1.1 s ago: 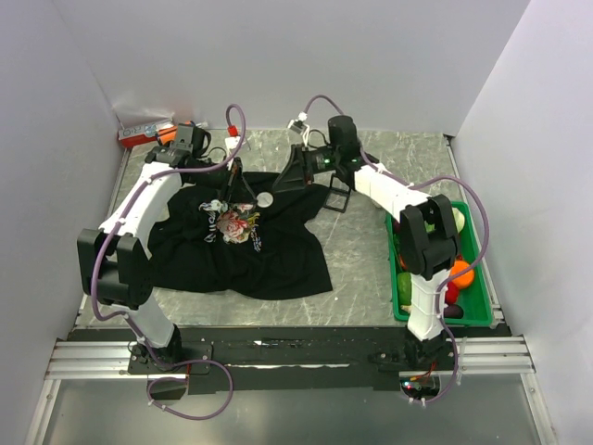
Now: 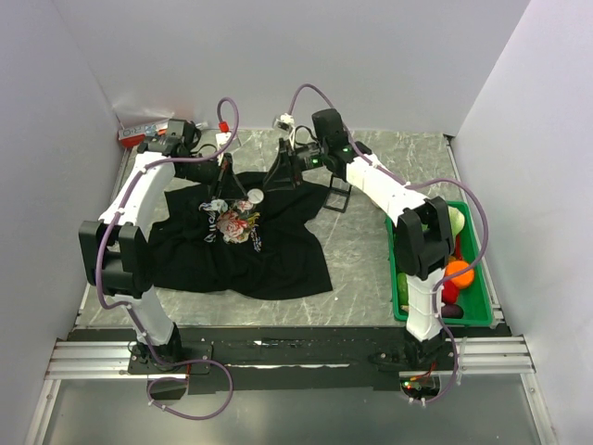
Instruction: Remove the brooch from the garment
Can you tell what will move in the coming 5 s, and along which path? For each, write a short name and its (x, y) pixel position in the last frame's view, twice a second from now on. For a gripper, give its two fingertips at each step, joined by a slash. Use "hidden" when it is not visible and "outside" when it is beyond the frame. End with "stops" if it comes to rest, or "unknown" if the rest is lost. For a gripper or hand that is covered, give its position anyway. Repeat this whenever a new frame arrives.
round white brooch: (255, 196) (254, 194) (254, 191) (259, 187) (294, 176) (317, 185) (323, 192) (330, 195) (338, 190) hidden hidden
robot's left gripper: (248, 199)/(248, 199) (248, 196)/(248, 196) (248, 195)/(248, 195) (248, 189)/(249, 191) (233, 208)/(237, 209) (218, 189)/(222, 190) (197, 206)/(201, 206) (159, 183)/(163, 184) (158, 162)/(166, 165) (180, 173)/(189, 174) (182, 175)/(191, 177)
robot's right gripper: (263, 189)/(263, 182) (260, 190)/(261, 185) (258, 189)/(258, 187) (259, 184)/(259, 184) (302, 171)/(302, 171) (322, 185)/(322, 185) (327, 190)/(327, 190) (333, 195)/(333, 195) (343, 186)/(343, 186) (333, 194)/(333, 194) (334, 198)/(334, 198)

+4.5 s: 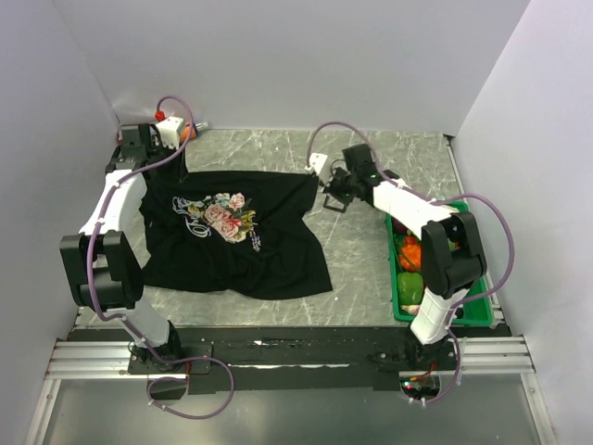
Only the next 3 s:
robot's left gripper: (180, 173)/(189, 175) (182, 175)/(191, 177) (185, 179)/(193, 180) (189, 178)/(197, 180) (190, 179)/(198, 180) (194, 179)/(202, 180) (197, 178)/(208, 181)
robot's right gripper: (333, 194)/(333, 194) (334, 198)/(334, 198) (337, 196)/(337, 196) (340, 191)/(340, 191) (340, 195)/(341, 192) (338, 202)/(341, 196) (304, 184)/(319, 163)

